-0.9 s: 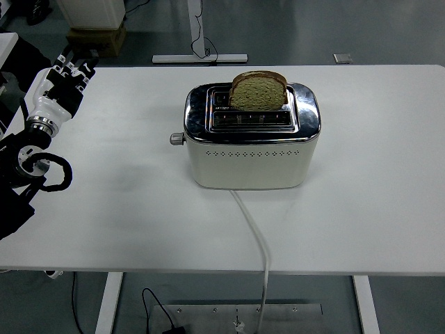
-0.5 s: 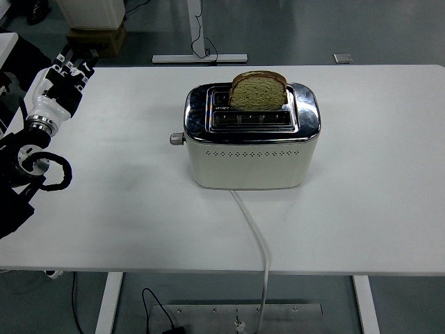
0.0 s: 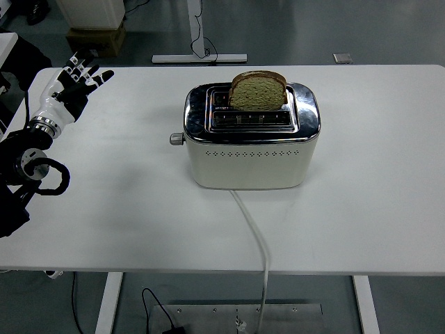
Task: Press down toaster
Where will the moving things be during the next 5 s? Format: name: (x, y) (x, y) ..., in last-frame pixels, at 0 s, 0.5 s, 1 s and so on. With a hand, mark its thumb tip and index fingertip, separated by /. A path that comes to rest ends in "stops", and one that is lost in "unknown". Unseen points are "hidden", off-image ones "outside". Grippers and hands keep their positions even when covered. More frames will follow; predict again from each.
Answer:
robot hand: (113, 72)/(98, 67) (121, 97)/(110, 84) (129, 124)/(120, 100) (134, 148)/(127, 113) (134, 165)/(131, 121) (132, 177)/(134, 127) (132, 187)/(137, 134) (137, 190)/(144, 135) (142, 190)/(151, 134) (143, 193)/(152, 137) (143, 195)/(153, 139)

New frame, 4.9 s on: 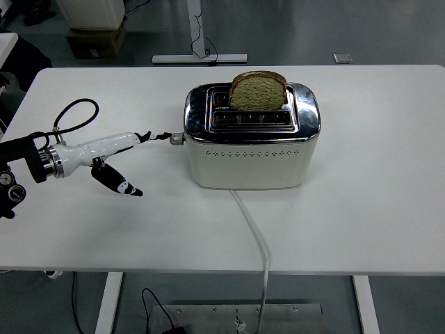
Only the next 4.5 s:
silver toaster lever: (177, 139) (177, 140) (178, 142) (179, 147) (180, 151) (178, 143) (177, 138) stops
slice of bread: (258, 95) (258, 95) (258, 99) (258, 105) (258, 109) (258, 100) (258, 94) stops
robot hand: (143, 194)/(152, 138) (147, 197)/(156, 141) (147, 199)/(157, 144) (150, 205)/(161, 150) (149, 209)/(159, 155) (147, 203)/(150, 154) (145, 164)/(138, 125) (132, 121)/(120, 96) (114, 88)/(100, 73) (95, 75)/(84, 70)

